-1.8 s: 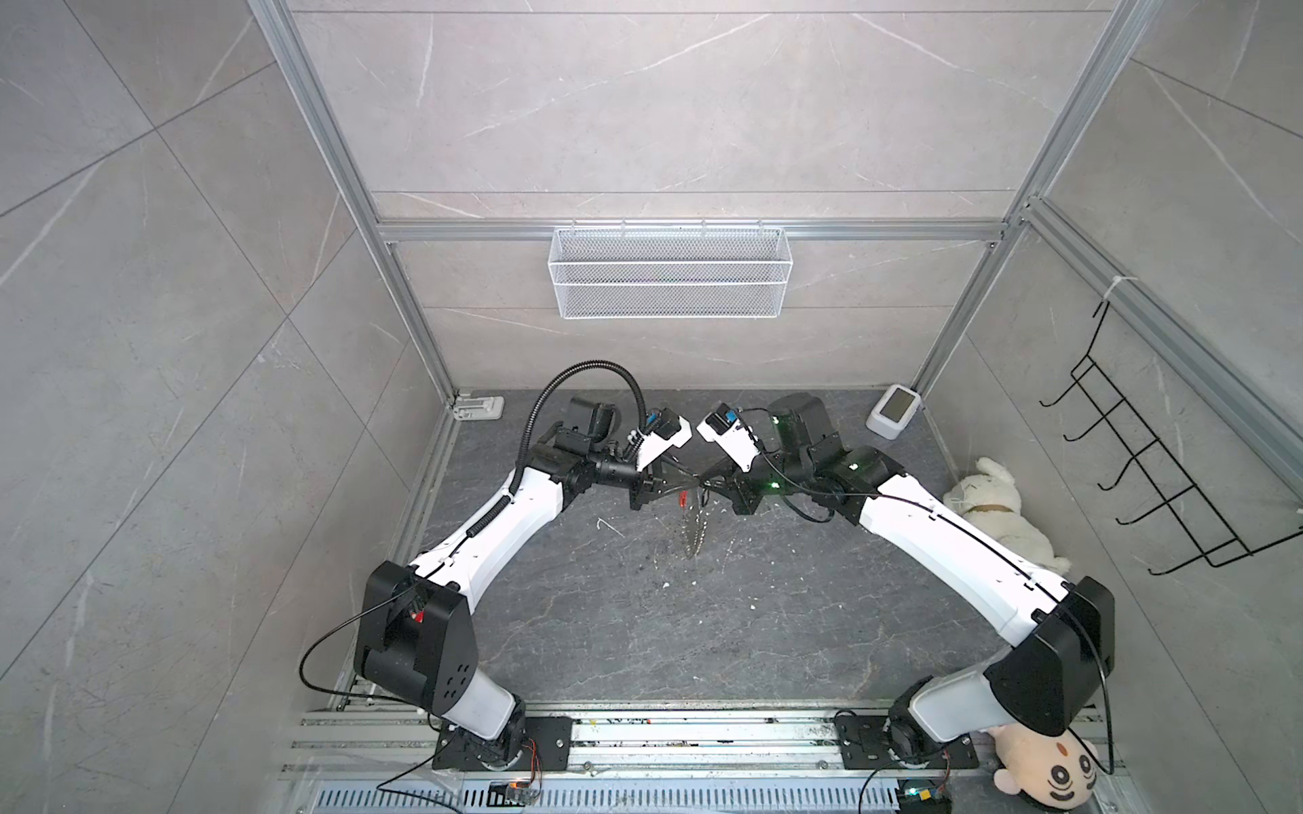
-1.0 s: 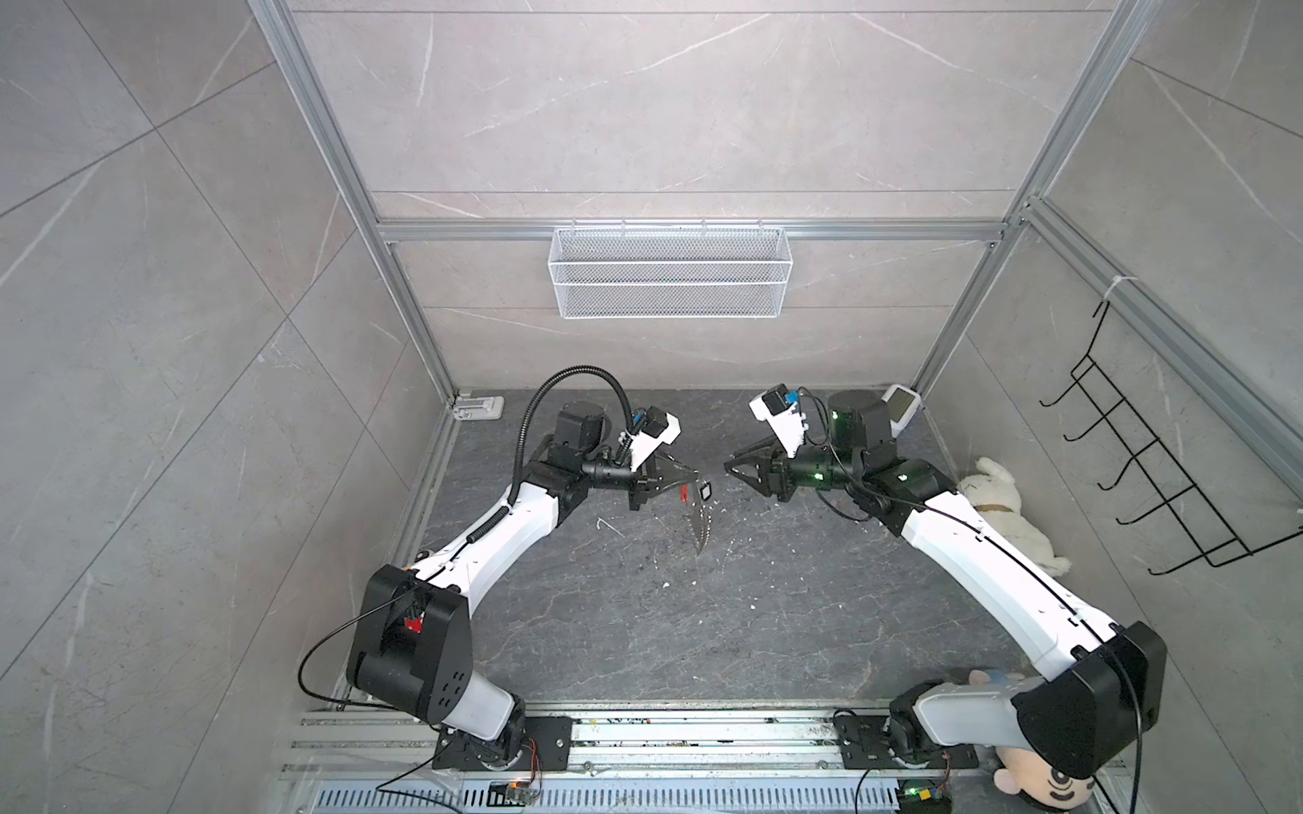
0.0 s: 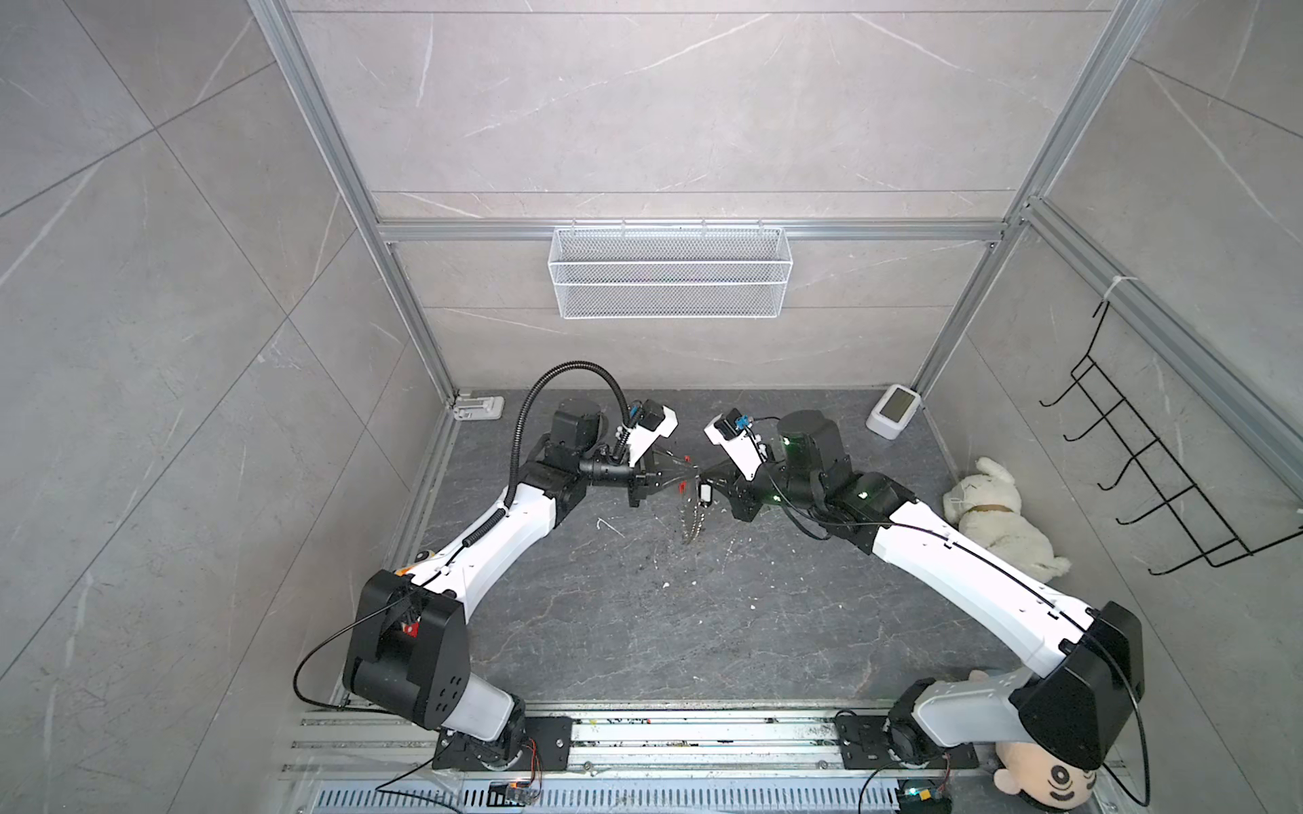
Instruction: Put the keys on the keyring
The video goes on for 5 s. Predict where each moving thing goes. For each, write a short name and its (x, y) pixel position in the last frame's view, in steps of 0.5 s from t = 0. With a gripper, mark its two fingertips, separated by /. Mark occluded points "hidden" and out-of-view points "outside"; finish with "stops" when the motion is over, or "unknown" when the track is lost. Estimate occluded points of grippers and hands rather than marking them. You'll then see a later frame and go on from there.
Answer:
metal keyring plate with red handle: (692, 507) (689, 500) (684, 492) (680, 477) (688, 490) (690, 489) (703, 492) stops
robot's left gripper: (695, 472)/(695, 472) (694, 464)/(694, 464) (694, 456)/(694, 456) (701, 458)/(701, 458) (701, 460)/(701, 460) (703, 456)/(703, 456) stops
robot's right gripper: (702, 476)/(703, 475) (701, 471)/(701, 471) (695, 465)/(695, 465) (697, 479)/(703, 473) (721, 479)/(731, 469) (706, 470)/(710, 466) (727, 452)/(730, 449) (722, 448)/(724, 445) (717, 452)/(718, 449) stops

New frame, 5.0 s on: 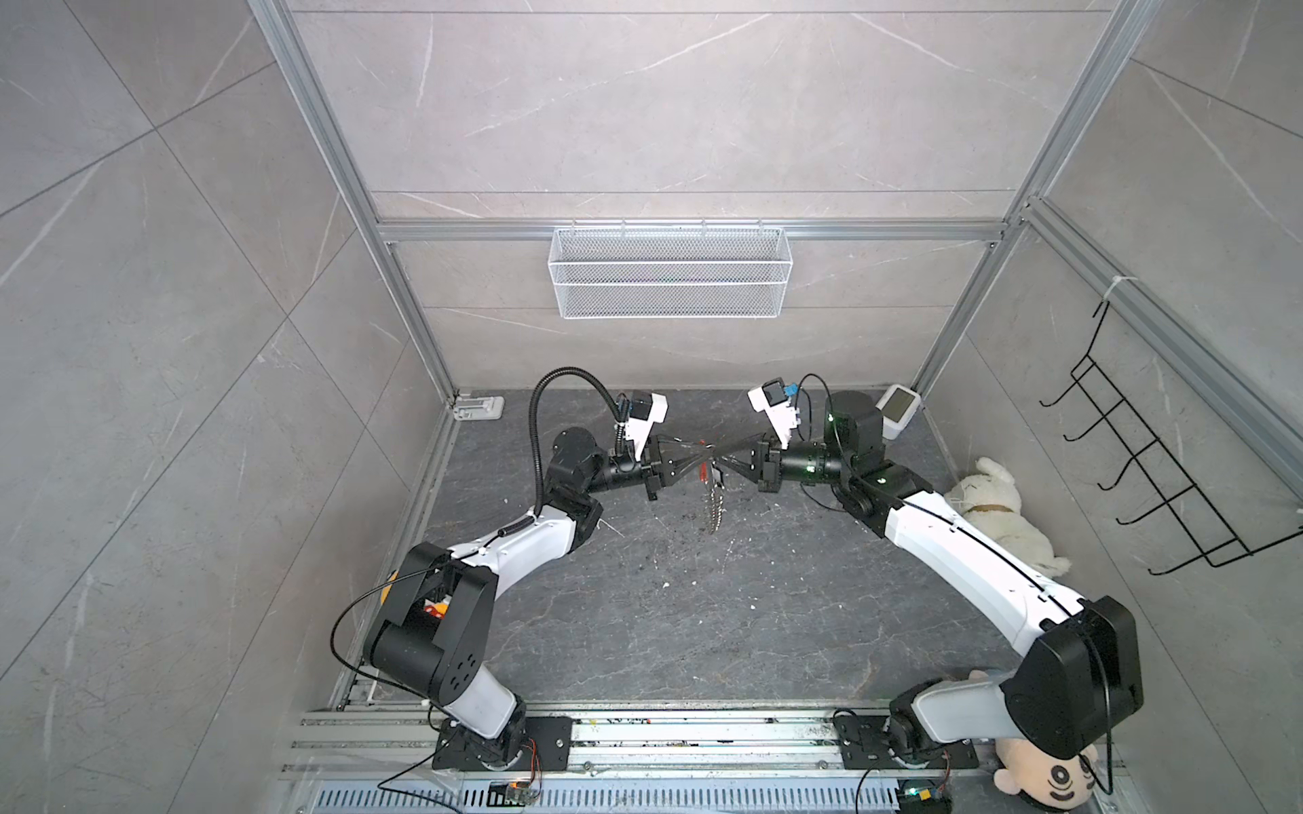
metal keyring plate with red handle: (711, 490) (708, 490) (696, 511) (689, 511) (695, 509) (704, 500) (705, 491) (701, 484) (699, 477) stops
robot's left gripper: (710, 452)/(710, 452) (687, 434)/(693, 448) (693, 461)/(695, 470) (698, 466)/(699, 476) (702, 470)/(702, 470) (702, 476)/(702, 476) (705, 451)/(705, 451) (705, 447)/(705, 447) (705, 442)/(705, 442) stops

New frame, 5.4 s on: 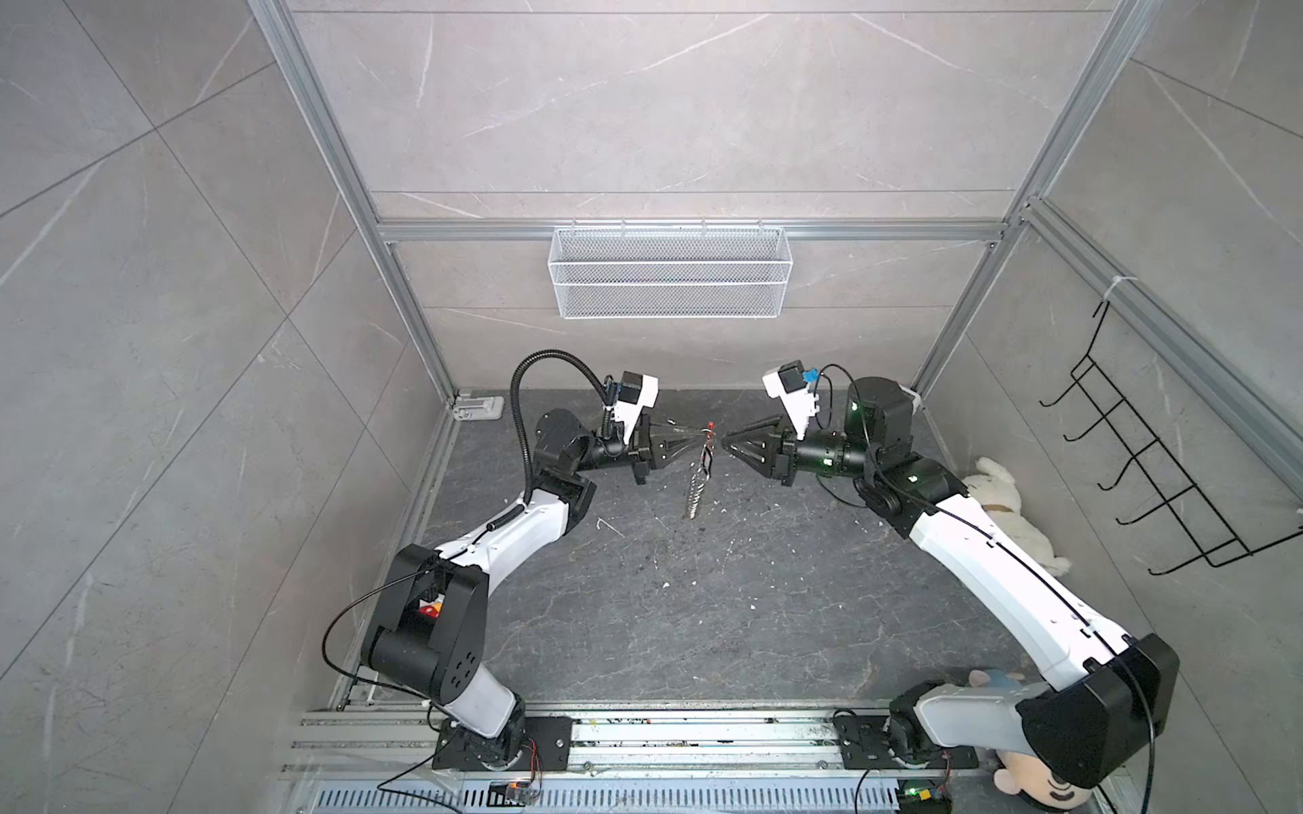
metal keyring plate with red handle: (700, 472) (700, 479) (700, 485) (700, 487) (695, 494) (693, 498) (691, 499) (695, 494) (691, 497) (694, 489) (698, 476)
robot's left gripper: (705, 436)/(705, 436) (705, 437)/(705, 437) (700, 428)/(702, 442) (673, 420)/(676, 431) (691, 446)/(693, 456) (694, 455)/(694, 461) (695, 457)/(695, 457) (694, 452)/(696, 465) (695, 461)/(695, 461) (695, 461)/(695, 461) (696, 439)/(696, 439)
robot's right gripper: (722, 442)/(727, 435) (707, 440)/(708, 438) (708, 440)/(708, 440) (711, 448)/(711, 448) (703, 455)/(703, 455) (699, 461)/(699, 461) (698, 461)/(698, 461) (699, 461)/(699, 461) (700, 460)/(700, 460) (721, 444)/(727, 436) (708, 443)/(713, 436)

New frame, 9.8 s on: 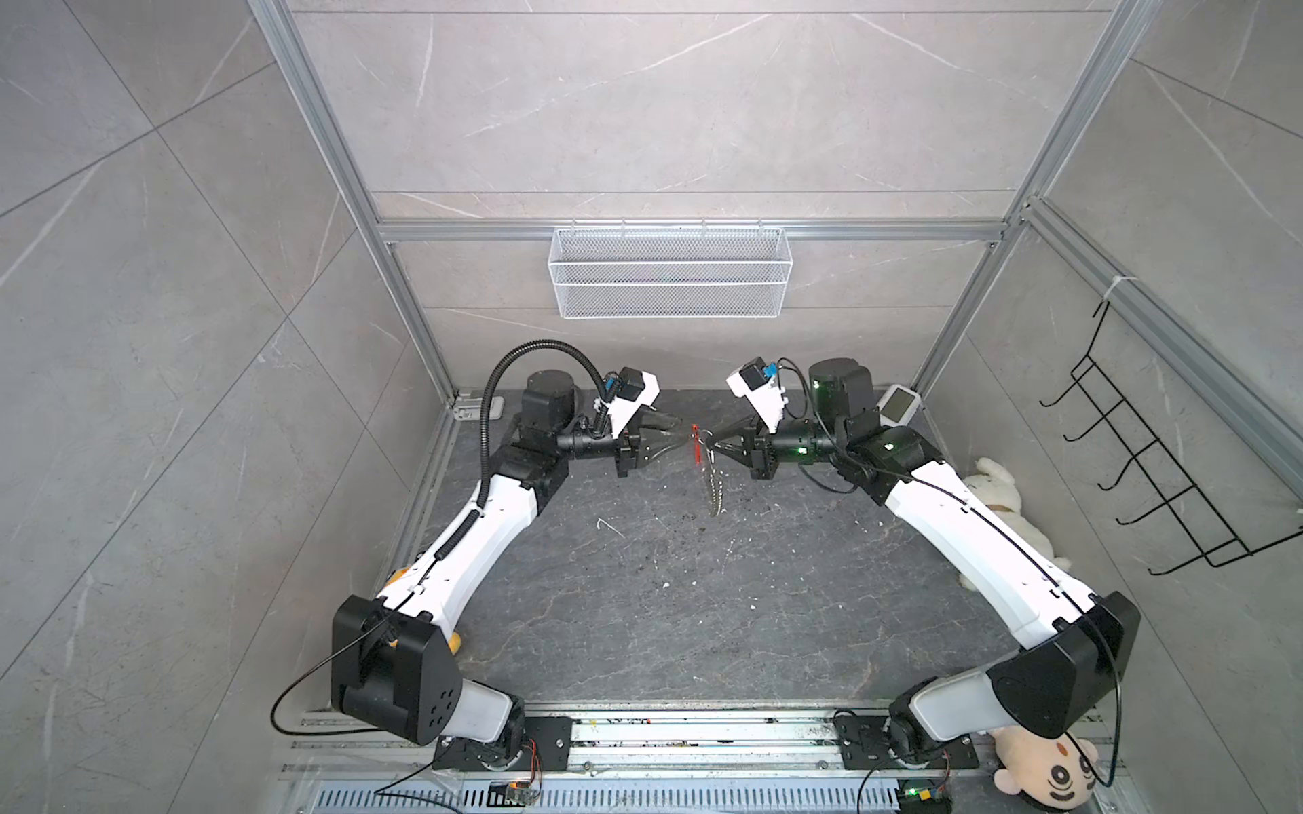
metal keyring plate with red handle: (708, 470) (696, 477) (685, 487) (680, 505) (676, 505) (678, 500) (673, 491) (679, 473) stops
key with black tag: (711, 460) (697, 471) (685, 481) (682, 484) (682, 484) (685, 482) (683, 473) (683, 455) (684, 447) stops
robot's left gripper: (683, 425)/(687, 440) (680, 451)/(682, 462) (680, 452)/(682, 462) (681, 451)/(682, 463) (681, 461)/(681, 466) (680, 463)/(680, 463) (676, 459)/(676, 459) (677, 434)/(677, 434) stops
robot's right gripper: (708, 442)/(708, 442) (691, 460)/(691, 460) (687, 463)/(687, 463) (684, 470)/(684, 470) (683, 467)/(683, 467) (683, 467)/(683, 467) (699, 450)/(705, 441) (693, 440)/(697, 432) stops

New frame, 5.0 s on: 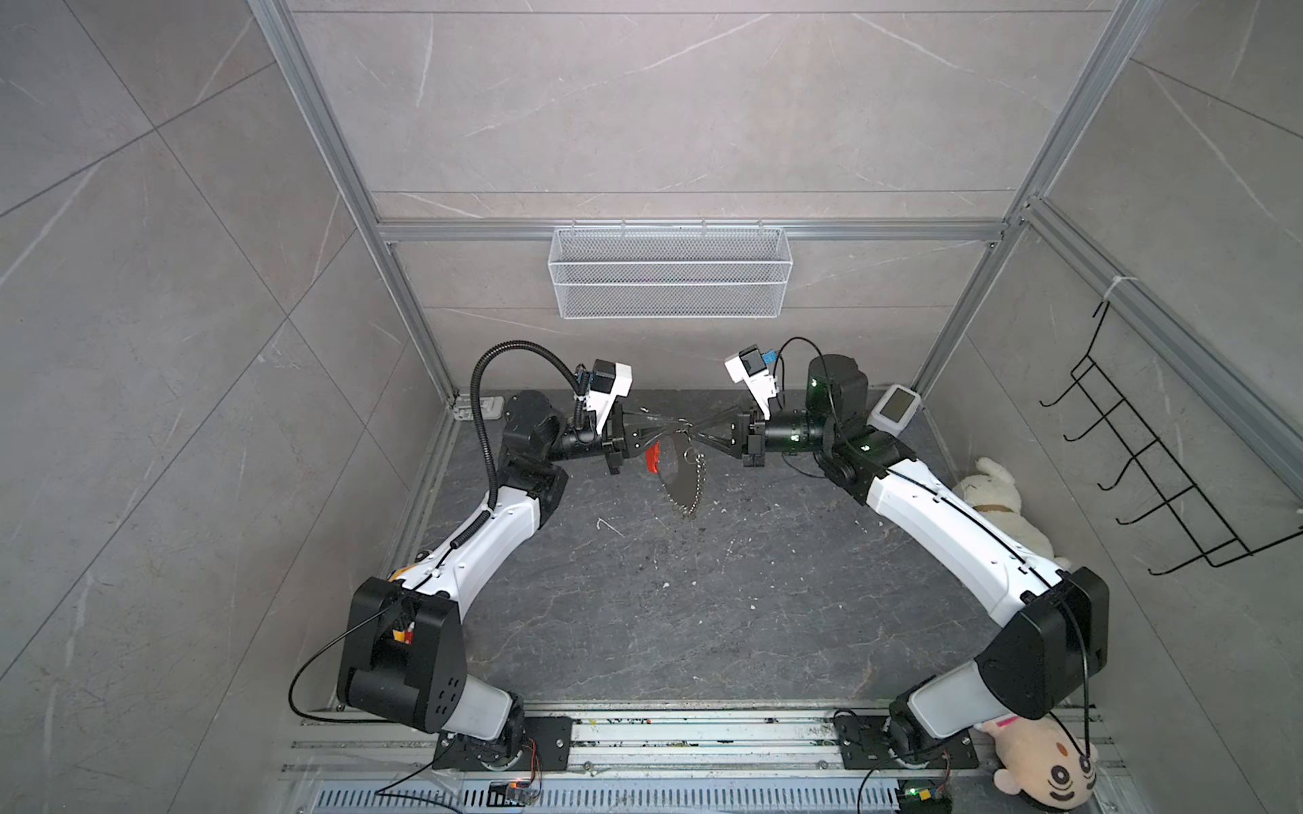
metal keyring plate with red handle: (678, 468) (675, 464) (669, 456) (673, 460) (672, 454) (674, 449) (686, 453) (682, 468) (682, 453) (673, 479) (668, 523)
key with black tag: (682, 444) (679, 445) (676, 446) (682, 448) (683, 447) (687, 446) (700, 446) (699, 449) (686, 452) (684, 466) (674, 515)
robot's left gripper: (679, 425)/(679, 425) (680, 421)/(680, 421) (681, 419)/(681, 419) (681, 419)/(681, 419) (681, 419)/(681, 419) (681, 420)/(681, 420) (684, 425)/(684, 425) (683, 424)/(683, 424) (683, 422)/(683, 422) (684, 437)/(684, 437) (662, 496)/(662, 496)
robot's right gripper: (689, 432)/(689, 432) (685, 431)/(685, 431) (678, 438)/(678, 436) (688, 453)/(690, 446) (675, 458)/(679, 448) (678, 453)/(679, 452) (697, 452)/(697, 452) (692, 453)/(692, 453) (679, 459)/(680, 458) (693, 467)/(702, 457) (742, 504)/(755, 499)

